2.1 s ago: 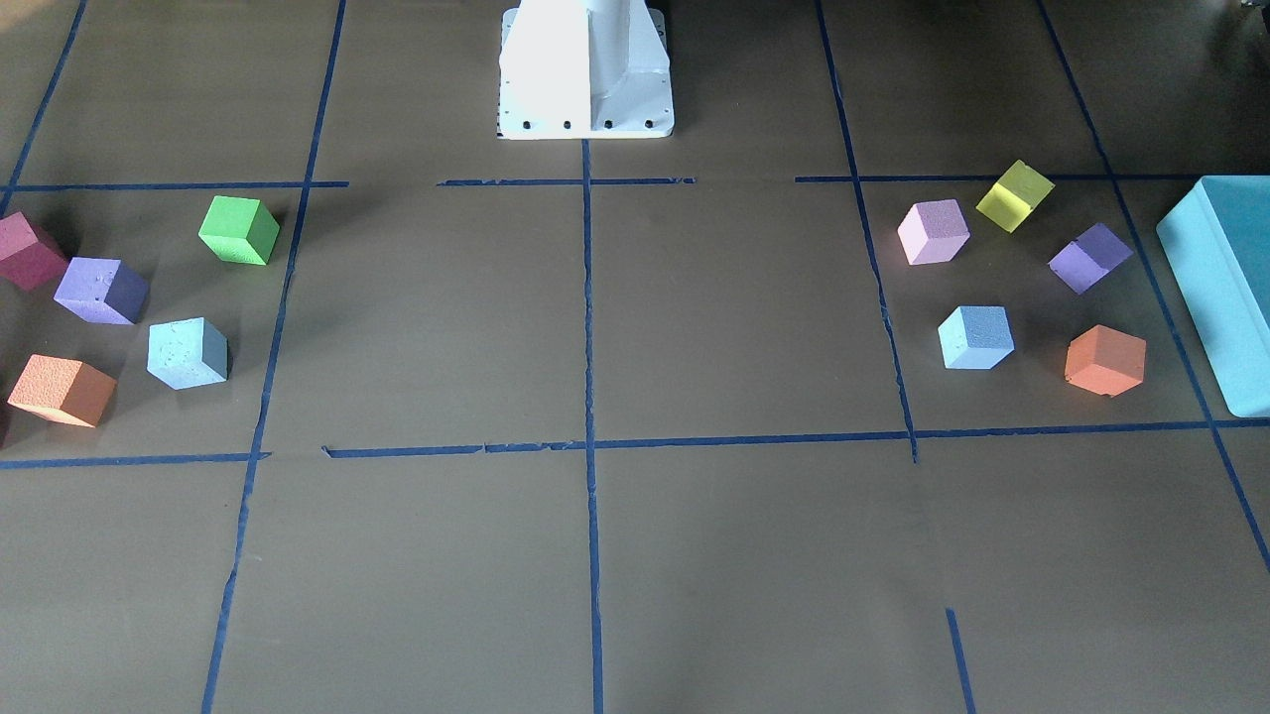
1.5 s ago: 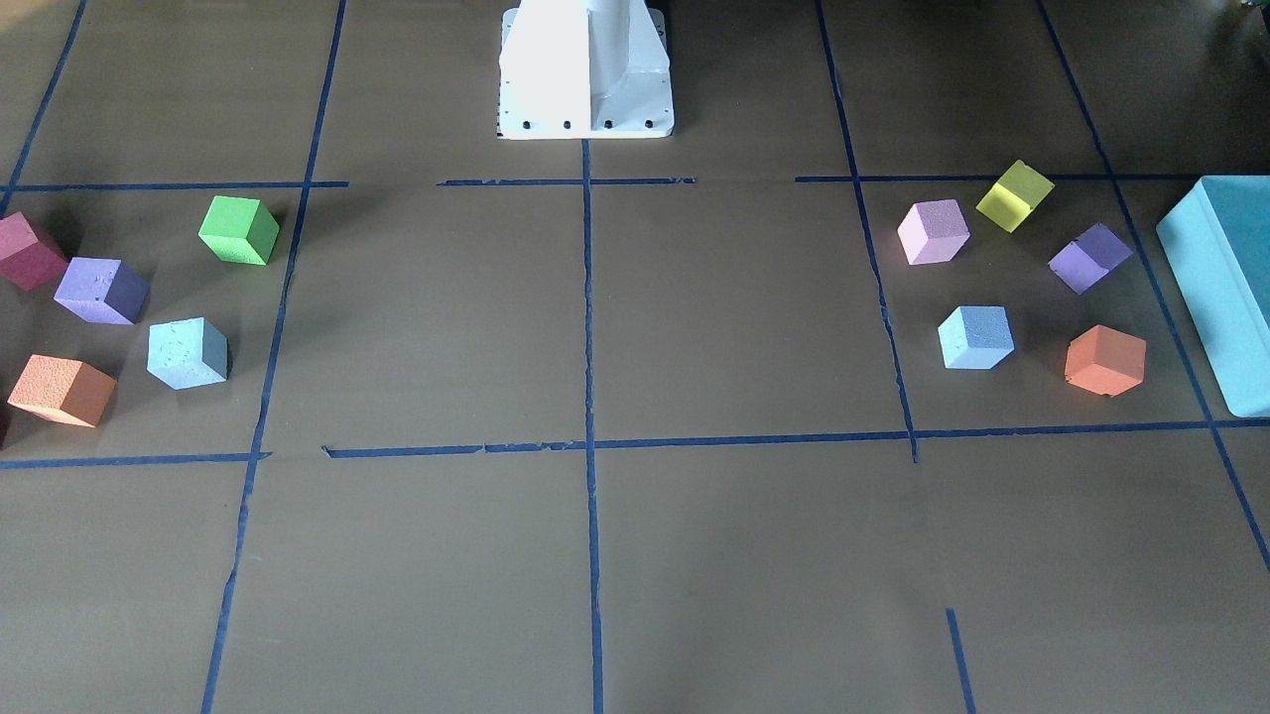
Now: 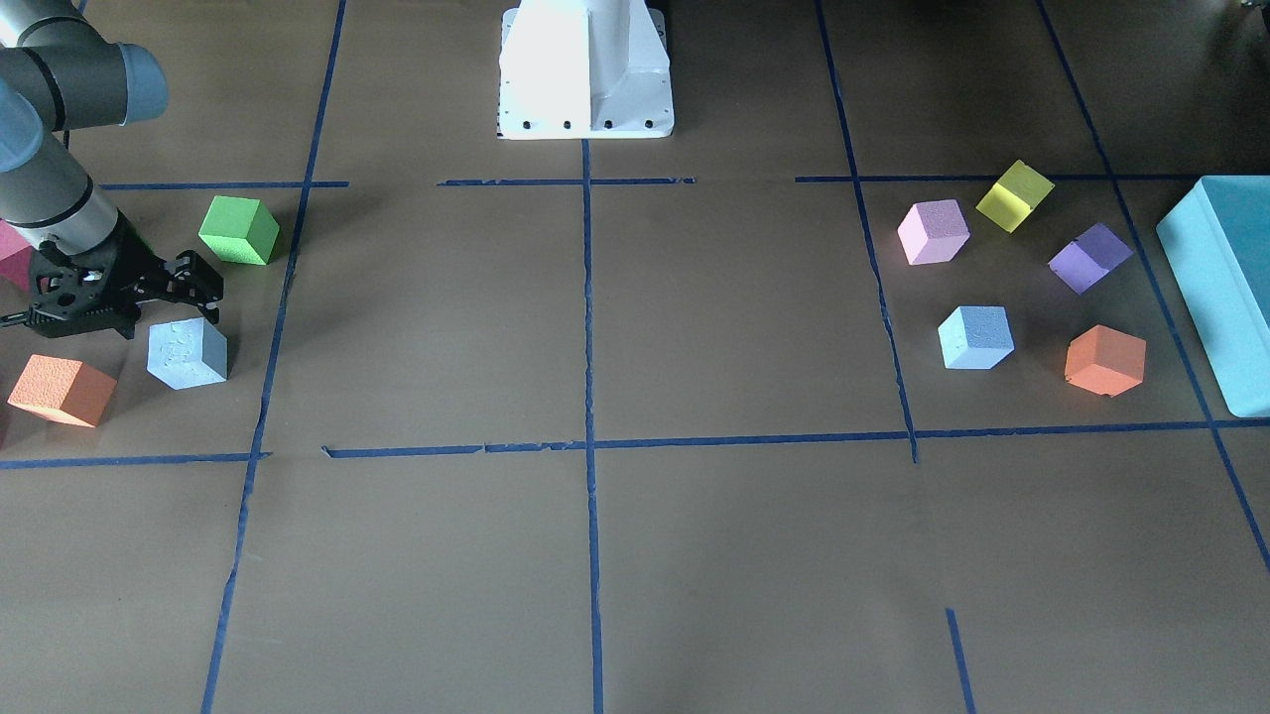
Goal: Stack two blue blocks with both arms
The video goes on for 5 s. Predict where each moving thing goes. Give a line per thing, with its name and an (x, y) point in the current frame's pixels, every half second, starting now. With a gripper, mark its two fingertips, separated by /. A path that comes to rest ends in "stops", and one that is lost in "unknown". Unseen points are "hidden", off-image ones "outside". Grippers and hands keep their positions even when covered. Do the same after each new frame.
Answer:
light blue block: (187, 353) (210, 357) (234, 361) (258, 365) (364, 358) (477, 350) (577, 343) stops
robot's left gripper: outside outside outside outside outside outside outside outside outside outside/(1263, 236) (1209, 278)/(1135, 261)
robot's right gripper: (215, 321)/(137, 334) (221, 336)/(146, 350) (214, 347)/(162, 359) (270, 352)/(222, 364) (498, 342)/(451, 345) (597, 338)/(553, 333) (614, 341)/(557, 334) (625, 346)/(549, 341) (407, 362)/(317, 371) (35, 308)/outside outside

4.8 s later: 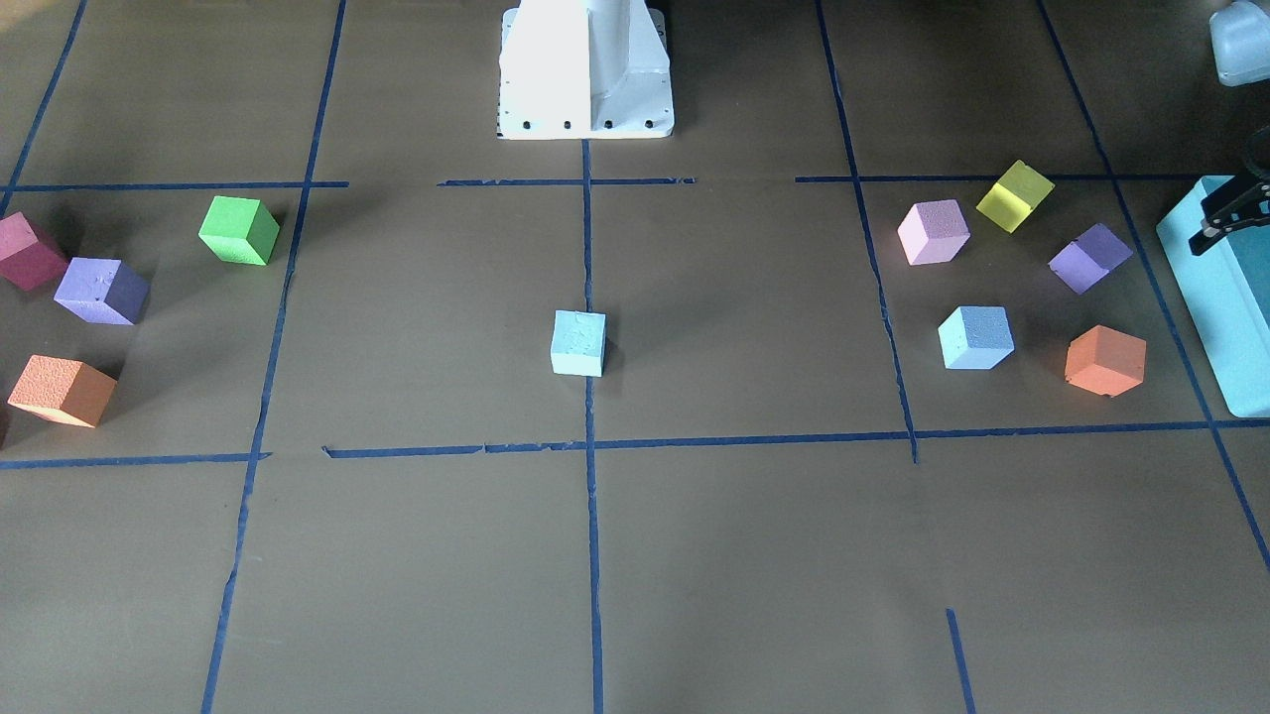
light blue block: (974, 337) (974, 337) (974, 337) (967, 339) (931, 347) (895, 354) (754, 342) (644, 330) (581, 323) stops
robot's left gripper: outside/(1196, 251) (1150, 290)/(1078, 277) (1050, 322)/(984, 318) (1008, 331)/(944, 330) (986, 334)/(930, 333) (931, 347)/(894, 344) (760, 334)/(717, 328) (618, 327)/(575, 319) (603, 326)/(562, 320) (610, 324)/(555, 315) (631, 297)/(554, 287)

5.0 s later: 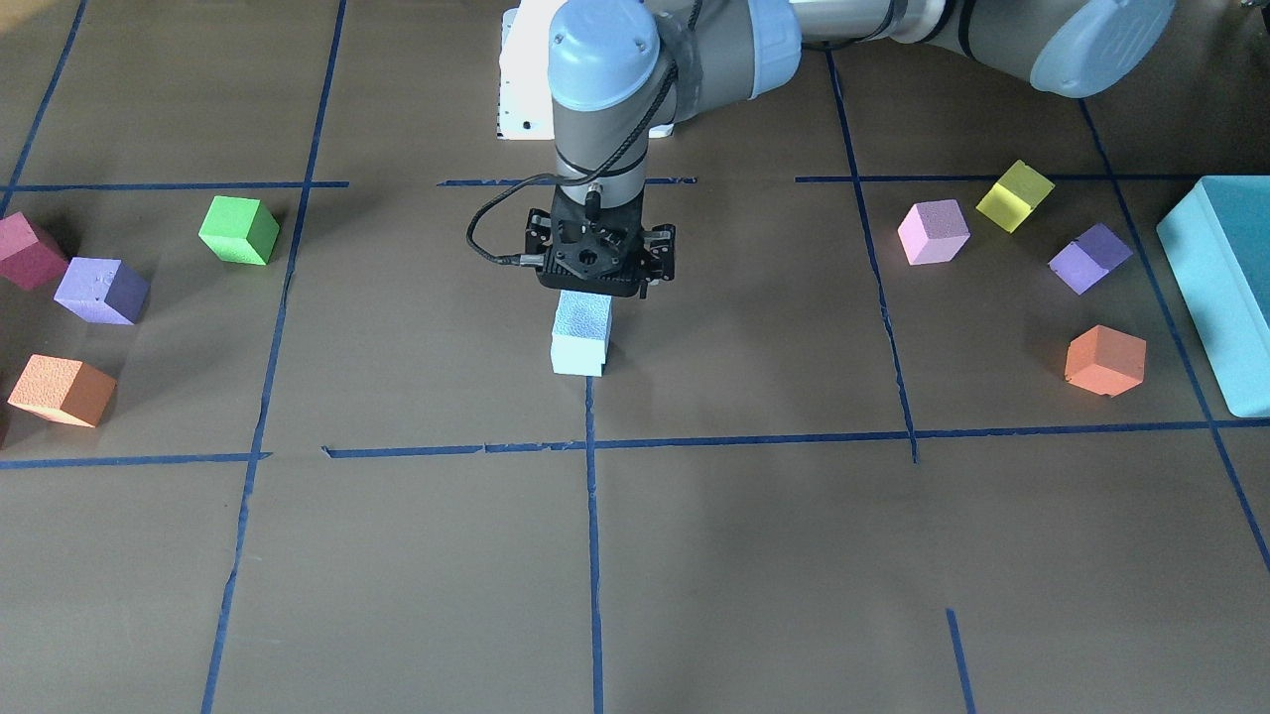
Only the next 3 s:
robot's left gripper: (637, 294)/(560, 284) (844, 335)/(761, 316) (1190, 360)/(1101, 337) outside/(1252, 260) outside/(1266, 230) outside/(1267, 223) outside/(1265, 221)

